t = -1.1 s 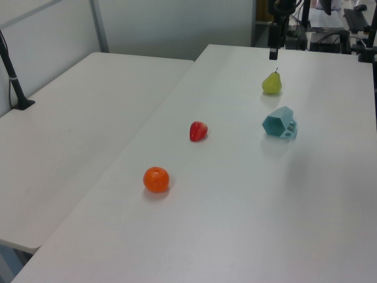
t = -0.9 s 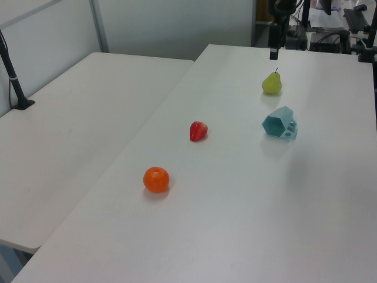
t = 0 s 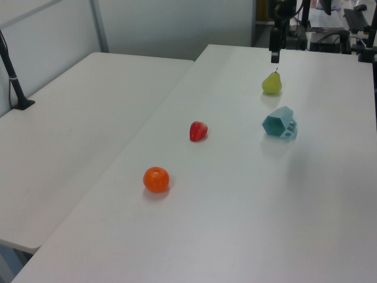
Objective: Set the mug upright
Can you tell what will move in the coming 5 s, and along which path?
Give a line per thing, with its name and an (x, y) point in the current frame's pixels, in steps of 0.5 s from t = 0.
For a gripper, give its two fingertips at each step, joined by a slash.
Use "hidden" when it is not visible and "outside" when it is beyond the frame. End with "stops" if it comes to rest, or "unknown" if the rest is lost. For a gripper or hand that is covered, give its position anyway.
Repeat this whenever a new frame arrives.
teal hexagonal mug: (280, 123) (280, 123) (280, 123) (280, 123) (282, 120) (282, 116) (276, 116) (258, 141) (254, 149) stops
black robot gripper: (275, 63)/(276, 57) (272, 89)/(273, 81) (270, 119)/(272, 110) (273, 130)/(275, 120) (279, 123)/(280, 116) (279, 117)/(280, 113) (273, 112)/(273, 109) (256, 131)/(256, 128) (252, 143)/(253, 135) (255, 120)/(257, 110) (270, 71)/(272, 64)

